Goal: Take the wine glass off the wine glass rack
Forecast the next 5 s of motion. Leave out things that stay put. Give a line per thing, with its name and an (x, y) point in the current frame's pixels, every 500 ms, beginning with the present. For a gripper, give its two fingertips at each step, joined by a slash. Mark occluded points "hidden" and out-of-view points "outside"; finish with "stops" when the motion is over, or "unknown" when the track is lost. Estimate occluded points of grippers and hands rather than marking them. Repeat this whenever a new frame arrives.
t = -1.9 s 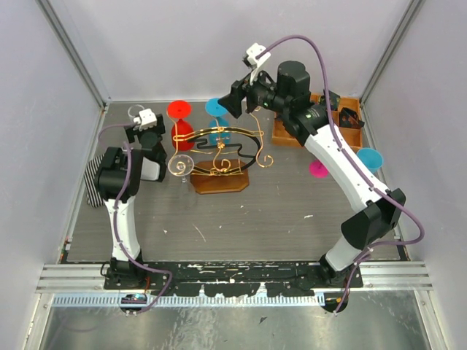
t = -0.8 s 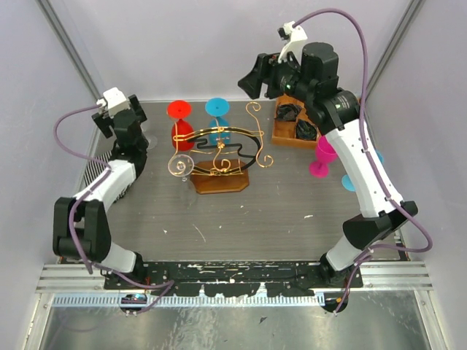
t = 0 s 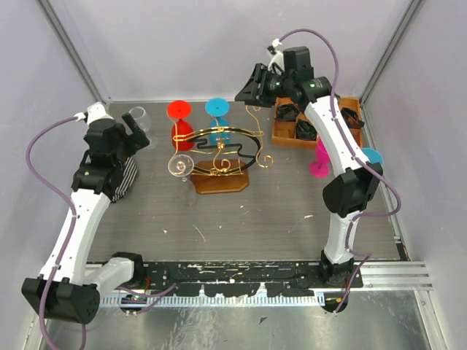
blue plastic wine glass: (218, 123) (218, 123) (218, 123) (217, 121) (221, 116) (216, 110) (216, 120) (225, 107) (238, 90) (286, 116) (338, 156)
robot's left gripper: (118, 144)/(142, 132) (127, 154)/(150, 142) (128, 157)/(151, 145) (128, 159)/(151, 147) (128, 160)/(151, 148) (128, 161)/(151, 149) (129, 161)/(152, 149) (128, 163)/(151, 151) (128, 166)/(151, 154) (127, 166)/(150, 154) (125, 171)/(149, 158)
robot's right gripper: (235, 99)/(244, 103) (226, 104)/(234, 107) (226, 106)/(231, 108) (222, 107)/(225, 109) (221, 104)/(221, 104) (220, 99)/(221, 99) (212, 108)/(212, 108) (227, 100)/(227, 100) (234, 87)/(234, 87) (275, 103)/(276, 103) (316, 161)/(316, 161)

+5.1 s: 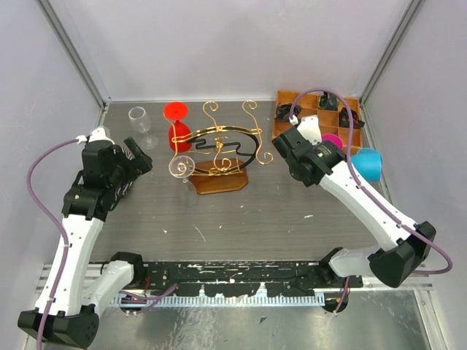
blue plastic wine glass: (350, 166) (342, 193) (340, 200) (339, 196) (334, 189) (327, 185) (319, 182) stops
robot's right gripper: (321, 166)/(321, 166) (314, 185)/(314, 185) (311, 191)/(311, 191) (314, 190)/(315, 190) (312, 189)/(312, 189) (305, 190)/(308, 190) (288, 184)/(297, 185) (265, 166)/(276, 170) (284, 107)/(296, 114) (251, 93)/(267, 107) (223, 124)/(240, 138)

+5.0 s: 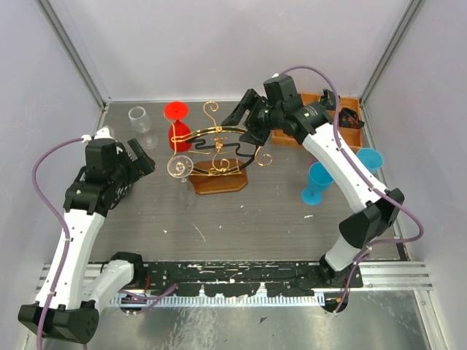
clear wine glass: (183, 180) (189, 177) (203, 173) (205, 172) (206, 173) (206, 173) (206, 173) (206, 169) (203, 166) (195, 167) (189, 170)
gold wire rack with wooden base: (220, 154) (219, 148) (219, 142) (219, 141) (219, 141) (219, 141) (219, 141) (219, 141) (218, 142) stops
robot's left gripper: (128, 174)/(152, 161) (127, 173)/(150, 162) (127, 173)/(151, 162) (126, 174)/(150, 163) (142, 160)/(162, 147) (154, 157)/(171, 144) (153, 159)/(171, 146) (153, 162)/(172, 150) (154, 164)/(172, 151) (153, 165)/(172, 152) (154, 168)/(172, 156)
robot's right gripper: (223, 125)/(239, 138) (219, 117)/(235, 130) (238, 104)/(247, 112) (246, 87)/(253, 93) (219, 97)/(227, 101) (218, 160)/(229, 163) (214, 159)/(225, 162) (207, 157)/(208, 157) (204, 156)/(205, 156) (192, 155)/(192, 155) (188, 162)/(188, 163)

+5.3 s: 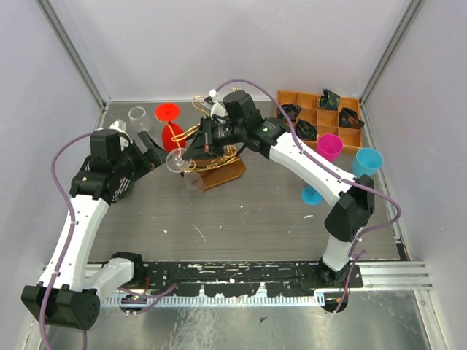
clear wine glass: (185, 171) (204, 149) (199, 145) (200, 141) (201, 144) (193, 151) (189, 152) (190, 151) (190, 151) (185, 147) (161, 148)
robot's left gripper: (152, 168)/(171, 155) (150, 169)/(170, 157) (144, 156)/(163, 142) (137, 120)/(157, 107) (175, 119)/(183, 104) (184, 126)/(190, 109) (189, 139)/(198, 122) (187, 138)/(196, 123) (188, 132)/(195, 120) (177, 129)/(185, 120) (150, 126)/(163, 122)
robot's right gripper: (184, 158)/(185, 158) (204, 134)/(205, 134) (202, 103)/(202, 104) (214, 151)/(214, 150) (209, 165)/(209, 164) (200, 177)/(200, 176) (196, 178)/(196, 178) (196, 178)/(196, 177) (196, 179)/(196, 178) (198, 192)/(201, 162) (221, 174)/(236, 136)

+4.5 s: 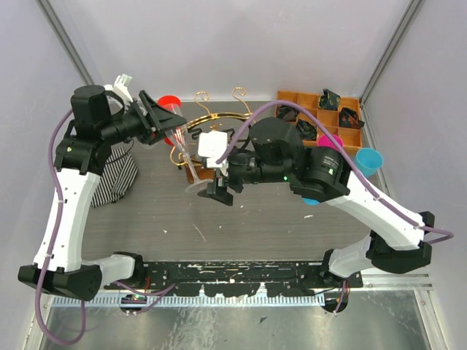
clear wine glass: (185, 147) (161, 148) (148, 164) (143, 162) (141, 157) (140, 152) stops
red plastic wine glass: (172, 121) (172, 121) (172, 121) (172, 121) (172, 121) (172, 121) (172, 121) (172, 121) (172, 121) (173, 121) (184, 118)
gold wire rack with wooden base: (214, 143) (214, 143) (214, 143) (214, 143) (214, 143) (214, 143) (214, 143) (214, 143) (214, 143) (216, 141) (227, 134)
robot's left gripper: (177, 129)/(185, 120) (150, 126)/(163, 122) (136, 145)/(152, 145) (121, 143)/(137, 140) (121, 142)/(136, 138) (119, 138)/(139, 133) (115, 139)/(140, 132) (104, 131)/(128, 119) (106, 138)/(130, 125) stops
robot's right gripper: (198, 192)/(201, 162) (221, 174)/(236, 136) (219, 173)/(234, 138) (223, 161)/(241, 129) (223, 152)/(246, 127) (226, 150)/(252, 128) (218, 143)/(245, 125) (186, 129)/(212, 120) (195, 124)/(219, 127) (202, 116)/(220, 121) (227, 103)/(241, 105)

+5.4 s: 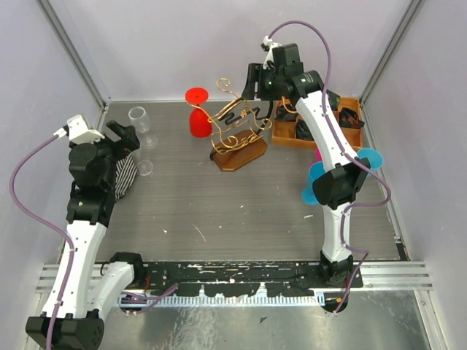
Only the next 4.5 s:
red plastic wine glass: (199, 113) (199, 113) (199, 113) (199, 116) (199, 126) (199, 126) (198, 126) (196, 125) (197, 125) (196, 118)
robot's left gripper: (107, 137)/(131, 126) (108, 138)/(132, 126) (107, 139)/(131, 127) (109, 141)/(133, 129) (108, 141)/(132, 129) (109, 141)/(132, 129) (111, 142)/(135, 131) (113, 142)/(136, 131) (114, 144)/(138, 133) (113, 145)/(138, 135)
robot's right gripper: (245, 96)/(261, 96) (236, 96)/(255, 93) (203, 110)/(221, 101) (195, 124)/(210, 113) (206, 132)/(221, 121) (217, 115)/(230, 111) (198, 105)/(209, 106) (199, 107)/(210, 109) (199, 106)/(208, 108) (200, 107)/(201, 107)

